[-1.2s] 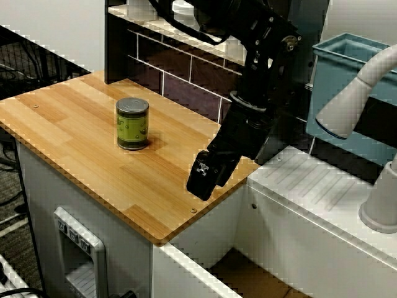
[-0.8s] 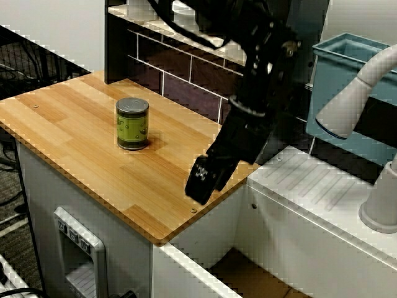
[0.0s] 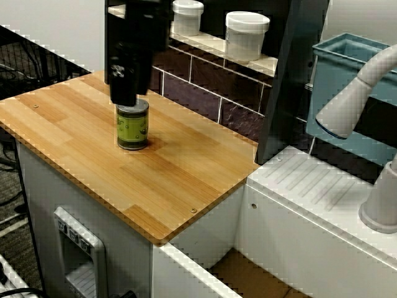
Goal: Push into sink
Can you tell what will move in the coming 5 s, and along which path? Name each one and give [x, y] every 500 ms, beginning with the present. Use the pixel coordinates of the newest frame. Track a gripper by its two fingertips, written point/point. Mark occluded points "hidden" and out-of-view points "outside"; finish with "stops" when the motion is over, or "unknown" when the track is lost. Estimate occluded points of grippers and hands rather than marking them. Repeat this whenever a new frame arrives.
green tin can: [132, 124] [132, 124] [132, 124] [132, 124] [132, 124] [134, 125] [138, 128] [148, 134] [184, 153] [219, 172] [244, 248]
black robot gripper: [123, 104]/[139, 93] [79, 97]/[94, 84] [55, 100]/[68, 88] [74, 111]/[91, 101] [91, 117]/[111, 110] [99, 120]/[115, 115] [112, 124]/[124, 120] [129, 131]/[137, 128] [154, 154]/[164, 154] [180, 177]/[191, 180] [201, 189]/[212, 192]

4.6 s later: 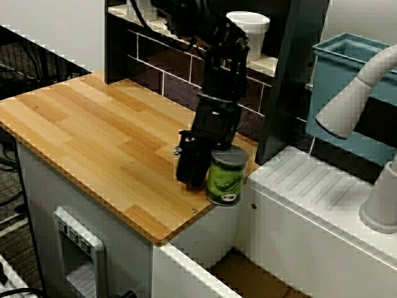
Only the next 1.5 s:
green tin can: [226, 176] [249, 266] [264, 284] [270, 284]
black robot gripper: [185, 182]/[196, 185] [206, 191]/[216, 194] [206, 189]/[217, 192] [199, 187]/[220, 190]

